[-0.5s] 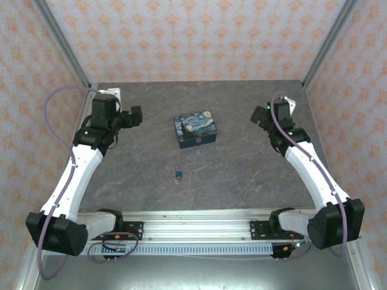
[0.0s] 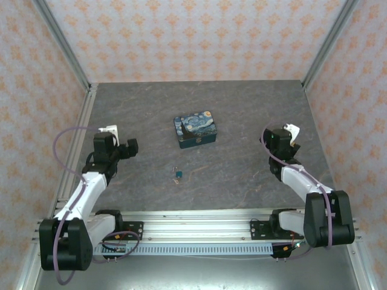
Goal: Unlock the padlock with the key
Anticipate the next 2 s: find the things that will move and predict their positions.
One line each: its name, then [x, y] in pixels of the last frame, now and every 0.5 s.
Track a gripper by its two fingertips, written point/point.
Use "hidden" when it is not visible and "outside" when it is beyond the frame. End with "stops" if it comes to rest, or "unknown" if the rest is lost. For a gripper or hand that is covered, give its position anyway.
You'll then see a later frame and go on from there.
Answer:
robot's left gripper: [110, 145]/[132, 141] [103, 154]/[124, 149] [108, 146]/[129, 141] [119, 134]/[140, 133] [118, 133]/[139, 132]

